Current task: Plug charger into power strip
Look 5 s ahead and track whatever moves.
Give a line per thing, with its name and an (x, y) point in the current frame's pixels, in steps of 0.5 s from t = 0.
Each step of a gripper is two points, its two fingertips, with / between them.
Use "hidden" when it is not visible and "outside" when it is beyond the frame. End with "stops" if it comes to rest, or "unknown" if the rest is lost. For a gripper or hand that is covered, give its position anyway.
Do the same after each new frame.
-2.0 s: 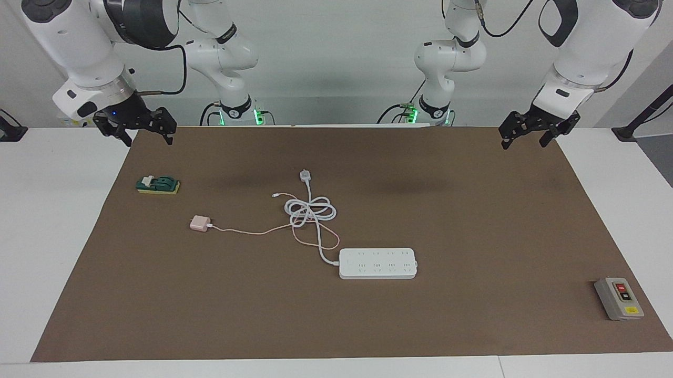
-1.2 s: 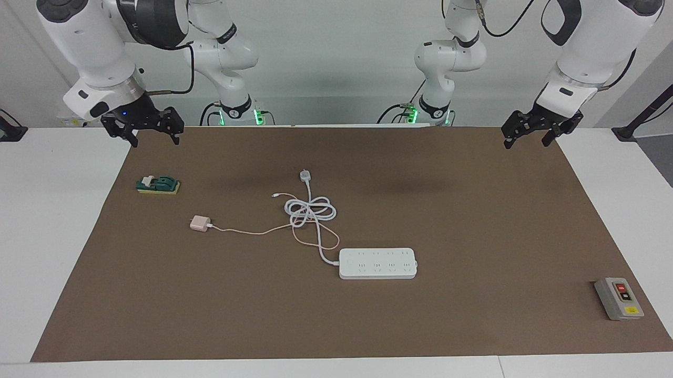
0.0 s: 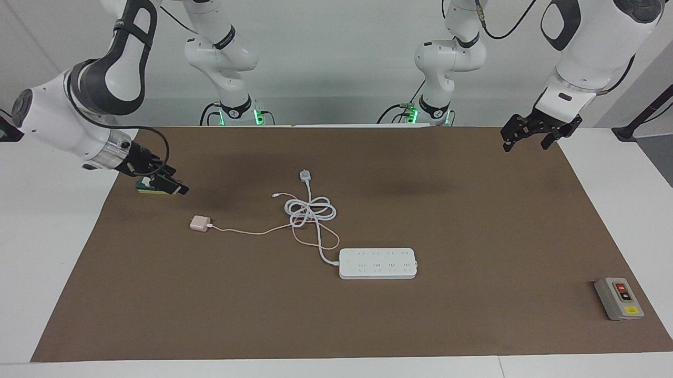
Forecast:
pink charger with cable: (200, 224) (200, 224) (200, 224) (200, 224) (200, 224) (200, 225) (200, 226) (209, 226) (241, 223) (289, 217) (338, 213)
robot's left gripper: (508, 148)/(543, 146) (504, 146)/(539, 145) (498, 146)/(531, 147) (473, 159)/(505, 161) (453, 150)/(480, 155) (444, 170)/(457, 179) (439, 192)/(441, 205) (436, 196)/(435, 210) (429, 197)/(424, 212) (416, 195)/(409, 211) (406, 198)/(399, 214)
robot's right gripper: (175, 175)/(186, 192) (190, 189)/(190, 213) (200, 202)/(199, 227) (203, 208)/(201, 233) (202, 213)/(199, 238) (204, 218)/(202, 239) (204, 222)/(203, 235) (212, 223)/(211, 236) (240, 219)/(241, 233) (290, 210)/(292, 225) (342, 208)/(346, 222)

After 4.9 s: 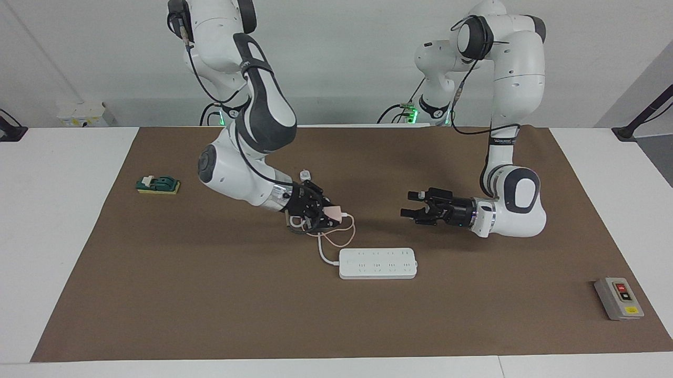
pink charger with cable: (331, 213) (363, 213) (379, 214) (386, 211) (390, 209) stops
robot's left gripper: (409, 197)/(402, 213) (402, 197)/(397, 213) (404, 186)/(398, 203) (406, 193)/(400, 210) (398, 194)/(392, 212) (394, 195)/(389, 213) (396, 196)/(391, 215) (397, 204)/(392, 222) (396, 204)/(392, 222) (398, 201)/(394, 219) (396, 204)/(393, 217)
robot's right gripper: (333, 209)/(336, 223) (363, 207)/(366, 222) (379, 208)/(382, 224) (385, 207)/(388, 223) (391, 203)/(394, 218) stops

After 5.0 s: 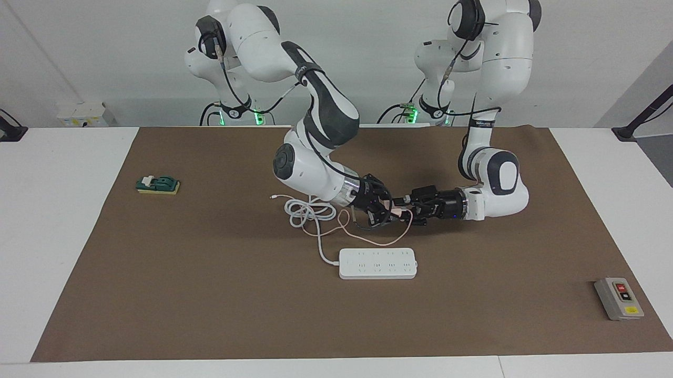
pink charger with cable: (394, 210) (396, 209) (400, 208) (411, 203) (435, 189) (456, 168) (451, 154) (471, 147) (474, 147) (472, 152) (449, 172)
robot's left gripper: (396, 204)/(393, 217) (394, 208)/(393, 215) (394, 207)/(392, 214) (408, 202)/(408, 209) (436, 192)/(440, 198) (456, 164)/(463, 166) (445, 155)/(454, 156) (468, 146)/(478, 146) (471, 149)/(480, 147) (479, 153)/(487, 148) (456, 171)/(459, 163)
robot's right gripper: (392, 202)/(395, 217) (393, 202)/(396, 217) (395, 192)/(402, 220) (383, 202)/(388, 231) (335, 217)/(333, 251) (279, 207)/(285, 234) (218, 206)/(246, 217) (153, 196)/(193, 190) (138, 147)/(177, 143) (134, 143)/(172, 139) (129, 143)/(168, 140)

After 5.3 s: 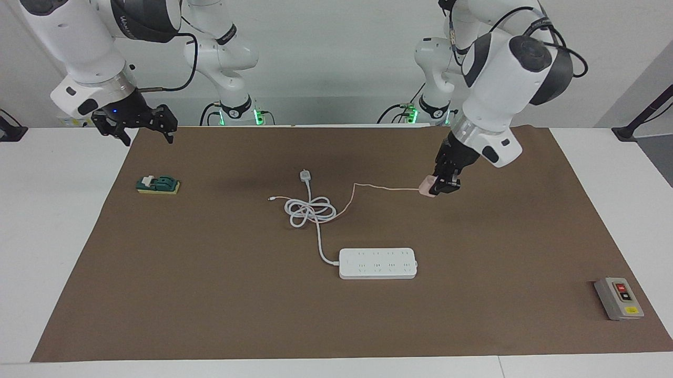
pink charger with cable: (429, 186) (422, 224) (419, 240) (413, 243) (405, 241) (403, 243) (406, 247) stops
robot's left gripper: (434, 194)/(433, 185) (431, 235)/(429, 225) (423, 245)/(421, 236) (420, 250)/(418, 240) (409, 247)/(408, 238) (406, 244)/(406, 235) (411, 254)/(410, 245) (415, 255)/(414, 246) (412, 255)/(411, 246) stops

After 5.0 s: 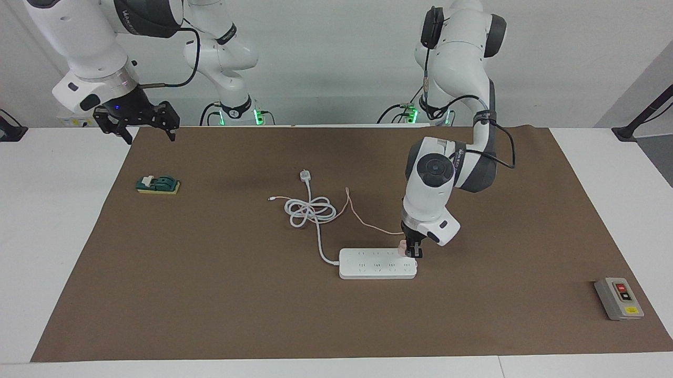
robot's left gripper: (410, 253)/(409, 245) (410, 254)/(409, 245) (410, 254)/(409, 246) (410, 255)/(409, 246) (427, 256)/(424, 231) (470, 214)/(480, 187) (534, 162)/(561, 149) (535, 134)/(565, 128) (525, 144)/(555, 139) (517, 145)/(548, 141) (515, 146)/(547, 142)

